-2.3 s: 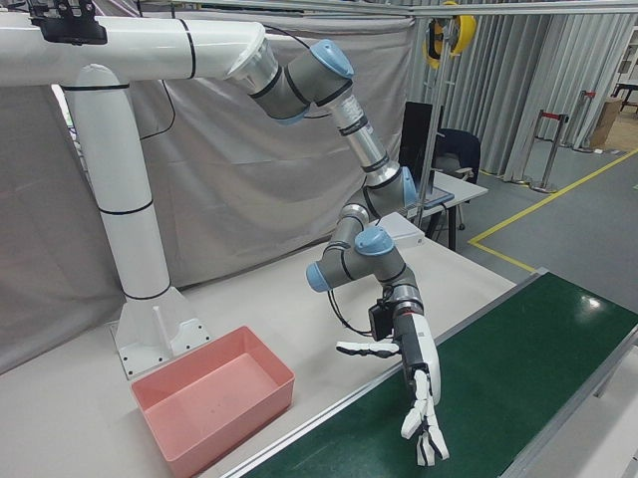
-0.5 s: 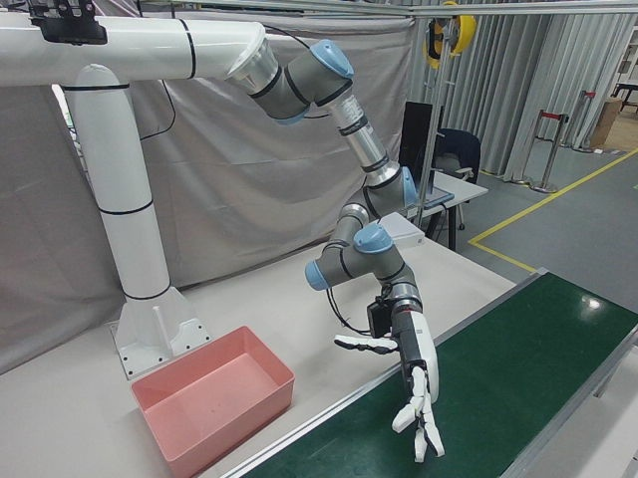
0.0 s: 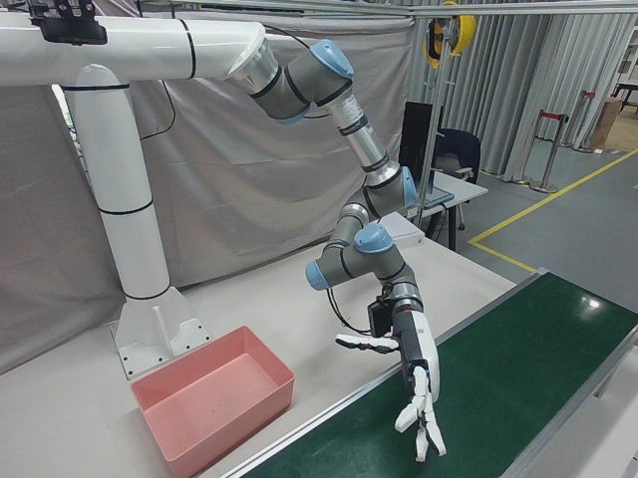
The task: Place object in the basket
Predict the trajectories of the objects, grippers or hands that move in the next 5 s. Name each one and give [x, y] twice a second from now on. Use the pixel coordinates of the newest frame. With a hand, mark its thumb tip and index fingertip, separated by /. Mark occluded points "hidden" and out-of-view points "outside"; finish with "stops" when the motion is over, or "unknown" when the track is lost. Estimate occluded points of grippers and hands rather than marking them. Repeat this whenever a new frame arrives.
plastic drink bottle with yellow cap: hidden hidden hidden [244, 476] [251, 476] [258, 476] [265, 476] [272, 476] [277, 476] stops
five-fingered robot hand: [337, 339]/[399, 429] [336, 336]/[400, 427] [335, 335]/[401, 428] [332, 339]/[401, 433] [324, 348]/[396, 447] [316, 358]/[391, 461] [301, 378]/[377, 472] [282, 403]/[358, 476] [267, 418]/[337, 476] [257, 430]/[313, 476] [252, 440]/[285, 476]

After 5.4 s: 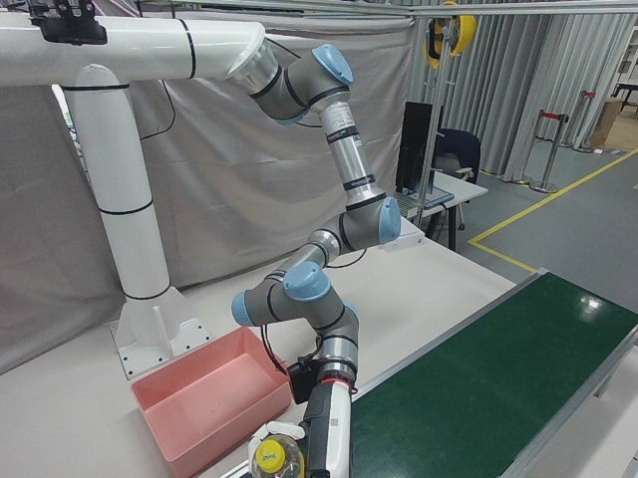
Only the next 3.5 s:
plastic drink bottle with yellow cap: [279, 474] [257, 453] [236, 427] [223, 389] [209, 351] [202, 354] [200, 386] [198, 418]
five-fingered robot hand: [249, 448]/[263, 476] [230, 419]/[234, 457] [213, 388]/[209, 432] [203, 354]/[195, 394] [193, 321]/[180, 357] [193, 298]/[173, 347] [200, 283]/[170, 356] [207, 268]/[167, 364]

